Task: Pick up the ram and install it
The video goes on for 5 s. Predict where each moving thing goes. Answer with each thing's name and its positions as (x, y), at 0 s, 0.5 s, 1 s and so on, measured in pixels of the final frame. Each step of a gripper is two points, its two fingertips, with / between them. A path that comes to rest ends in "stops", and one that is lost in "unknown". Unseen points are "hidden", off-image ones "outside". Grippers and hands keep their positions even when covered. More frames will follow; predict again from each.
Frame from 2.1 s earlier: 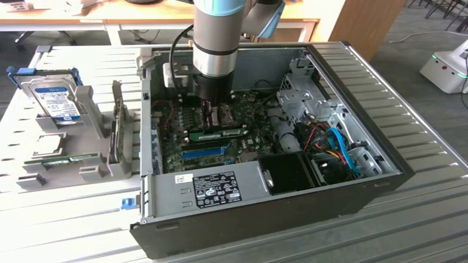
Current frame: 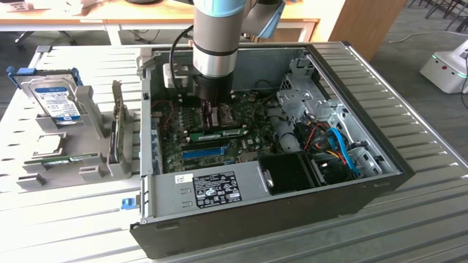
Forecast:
black gripper: (209, 134)/(209, 131) (209, 134)/(209, 131) (209, 134)/(209, 131) (209, 134)/(209, 131) (209, 132)/(209, 130) (209, 130)/(209, 128) (209, 128)/(209, 126) (209, 126)/(209, 124) (209, 123)/(209, 120) (209, 119)/(209, 117) (210, 116)/(210, 114)

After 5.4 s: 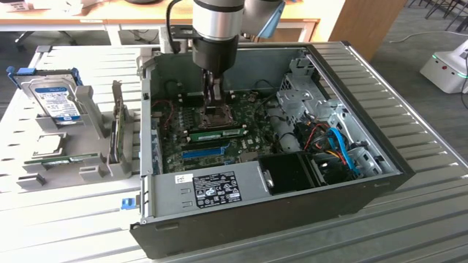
black gripper: (210, 114)/(210, 112) (210, 110)/(210, 107) (211, 106)/(211, 104) (211, 103)/(211, 101) (211, 100)/(211, 98) (211, 97)/(211, 95) (211, 94)/(211, 92) (211, 92)/(211, 89) stops

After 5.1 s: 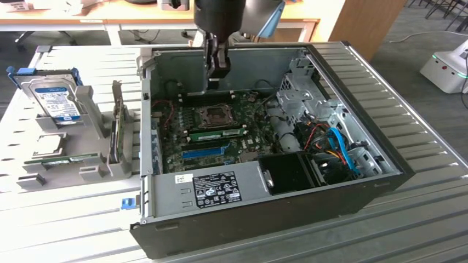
black gripper: (213, 89)/(213, 87) (217, 89)/(217, 87) (221, 89)/(221, 87) (225, 89)/(225, 86) (228, 88)/(228, 86) stops

